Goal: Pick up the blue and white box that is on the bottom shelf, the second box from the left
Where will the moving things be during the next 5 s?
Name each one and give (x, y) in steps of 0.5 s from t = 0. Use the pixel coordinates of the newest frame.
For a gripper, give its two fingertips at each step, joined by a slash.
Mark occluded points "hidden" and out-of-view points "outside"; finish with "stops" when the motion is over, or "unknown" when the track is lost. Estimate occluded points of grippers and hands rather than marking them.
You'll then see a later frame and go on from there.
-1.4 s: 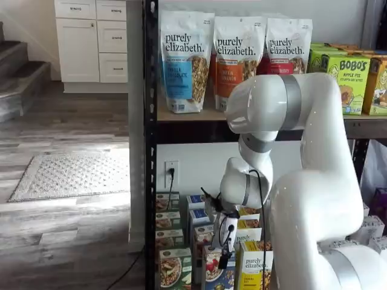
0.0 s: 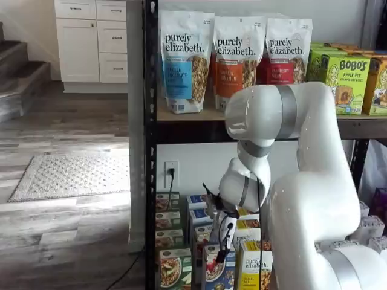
blue and white cereal box: (219, 271) (219, 271) (219, 271) (219, 271) (220, 272) (220, 273) (221, 274) (221, 274) (221, 275) (223, 278) (226, 281)
robot gripper: (220, 262)/(221, 253) (220, 262)/(221, 253) (221, 264)/(222, 255) (221, 269)/(222, 260) (221, 269)/(222, 261) (221, 269)/(222, 262) (221, 268)/(222, 262) (221, 269)/(222, 262) (220, 269)/(221, 263) (222, 271)/(224, 264) (225, 273)/(226, 266)

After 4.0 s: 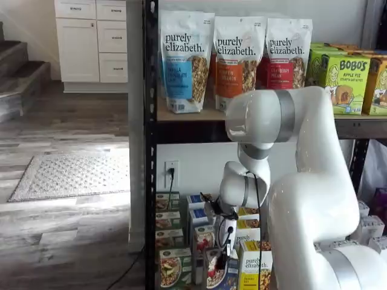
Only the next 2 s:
blue and white cereal box: (221, 275) (223, 278) (226, 281) (229, 272) (232, 258)
robot gripper: (220, 269)/(221, 263) (222, 271)/(224, 264) (225, 273)/(226, 266) (228, 262)/(229, 255) (230, 246)/(232, 240)

